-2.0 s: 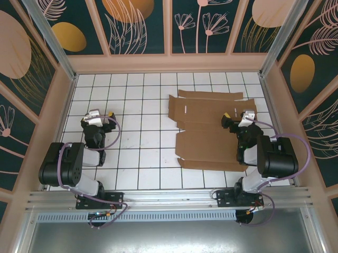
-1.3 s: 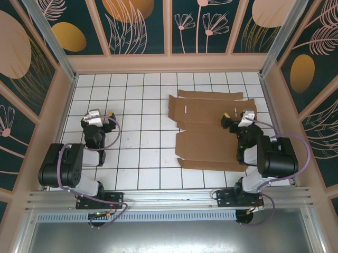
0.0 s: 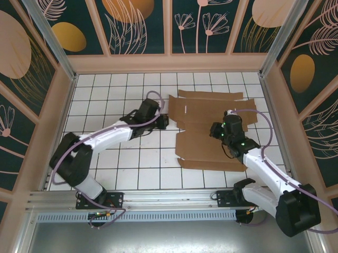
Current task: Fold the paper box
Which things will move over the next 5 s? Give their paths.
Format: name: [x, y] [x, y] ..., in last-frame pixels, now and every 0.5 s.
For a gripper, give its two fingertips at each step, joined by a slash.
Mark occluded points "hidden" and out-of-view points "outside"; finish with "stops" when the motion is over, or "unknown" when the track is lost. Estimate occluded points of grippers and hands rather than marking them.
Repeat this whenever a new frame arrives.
brown cardboard box blank: [212, 130] [213, 130] [207, 128] [181, 127] [175, 129] [175, 129] [171, 131] [167, 133] [166, 133] [163, 132] [162, 132]
robot's left gripper: [167, 120]/[167, 120] [193, 128]/[193, 128] [184, 130]/[184, 130] [150, 130]/[150, 130] [157, 128]/[157, 128] [156, 132]/[156, 132] [149, 125]/[149, 125] [152, 118]/[152, 118] [151, 138]/[151, 138] [146, 134]/[146, 134] [146, 128]/[147, 128]
robot's right gripper: [213, 126]/[214, 126] [223, 135]/[223, 135] [216, 139]/[217, 139] [180, 139]/[183, 140] [192, 126]/[192, 126] [197, 138]/[197, 138] [175, 152]/[175, 152] [158, 153]/[162, 152] [190, 126]/[195, 127] [186, 140]/[190, 140] [198, 128]/[209, 131]

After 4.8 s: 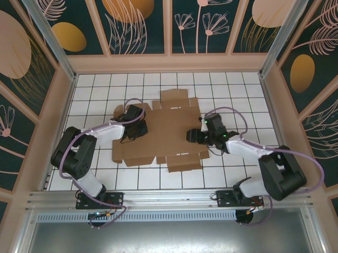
brown cardboard box blank: [162, 132] [162, 132] [163, 131] [163, 130] [160, 125] [158, 125] [158, 125] [156, 127] [154, 129] [152, 132] [153, 134]
robot's left gripper: [143, 131]/[143, 131] [148, 134]/[149, 134] [150, 134]/[150, 134] [150, 134]/[150, 134] [150, 135]/[151, 135] [139, 121]/[145, 119] [137, 116]/[144, 113] [137, 124]/[141, 122] [144, 139]/[144, 139] [144, 138]/[144, 138] [134, 140]/[134, 139]
robot's right gripper: [187, 136]/[196, 137] [200, 134]/[211, 139] [197, 132]/[205, 137] [194, 132]/[197, 135] [192, 130]/[193, 130] [193, 114]/[193, 114] [183, 114]/[184, 114] [187, 109]/[187, 108] [178, 118]/[179, 118] [159, 129]/[160, 128] [160, 129]/[161, 128]

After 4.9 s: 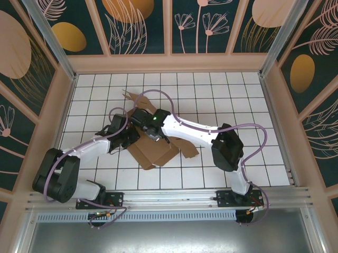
brown cardboard box blank: [153, 134] [153, 135] [154, 130] [155, 126] [157, 123] [153, 124] [151, 132] [151, 136] [152, 137] [153, 139] [157, 138]
robot's left gripper: [137, 136]/[138, 136] [132, 143]/[132, 143] [132, 143]/[132, 143] [132, 142]/[132, 142] [132, 141]/[132, 141] [131, 140]/[131, 140] [131, 135]/[138, 130] [141, 112]/[150, 105] [145, 106]/[152, 99] [142, 114]/[145, 112] [151, 116]/[151, 116]
robot's right gripper: [160, 129]/[161, 128] [155, 136]/[156, 135] [163, 120]/[167, 117] [166, 112]/[166, 112] [175, 107]/[175, 107] [171, 106]/[171, 105] [175, 107]/[175, 106] [176, 110]/[176, 109] [174, 110]/[177, 104] [176, 103]/[182, 99] [179, 133]/[179, 133]

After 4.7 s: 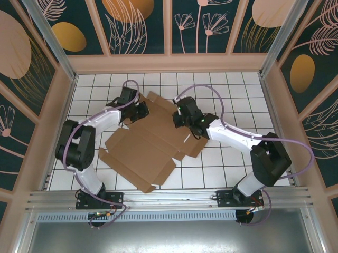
brown cardboard box blank: [154, 139] [158, 137] [163, 134] [166, 135] stops
robot's left gripper: [147, 112]/[147, 112] [150, 118]/[150, 118] [147, 117]/[147, 117] [147, 119]/[148, 119] [158, 103]/[158, 103] [165, 100]/[165, 100] [166, 101]/[166, 101] stops
robot's right gripper: [177, 114]/[178, 113] [181, 136]/[181, 136] [183, 119]/[183, 119] [183, 116]/[185, 116] [190, 100]/[199, 102] [195, 97]/[203, 99] [197, 93]/[205, 97] [192, 91]/[199, 94] [193, 90]/[200, 92] [188, 90]/[196, 93] [192, 95]/[200, 99]

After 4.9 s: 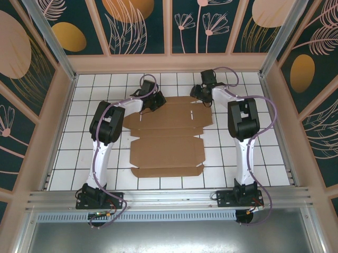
robot's left gripper: [164, 102]/[164, 102] [164, 102]/[164, 102] [164, 102]/[164, 102] [164, 102]/[164, 102] [164, 102]/[164, 102] [164, 102]/[164, 102] [162, 95]/[163, 94] [158, 115]/[158, 115] stops
robot's right gripper: [194, 94]/[201, 97] [188, 96]/[194, 98] [183, 98]/[190, 99] [182, 98]/[190, 98] [180, 95]/[188, 95] [179, 97]/[187, 97] [198, 91]/[208, 94] [204, 110]/[211, 114] [203, 112]/[208, 116] [198, 111]/[202, 115] [198, 115]/[199, 116]

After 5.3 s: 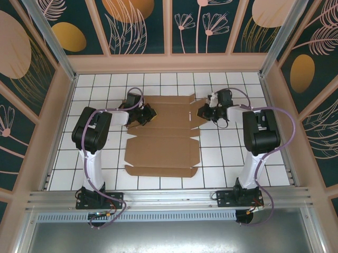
robot's right gripper: [197, 114]/[197, 114] [196, 109]/[196, 109] [190, 109]/[190, 109] [184, 110]/[185, 109] [184, 109]/[188, 108] [195, 106]/[196, 106] [198, 111]/[200, 111] [202, 103]/[214, 104] [194, 124]/[205, 127] [190, 124]/[198, 127] [179, 127]/[187, 128]

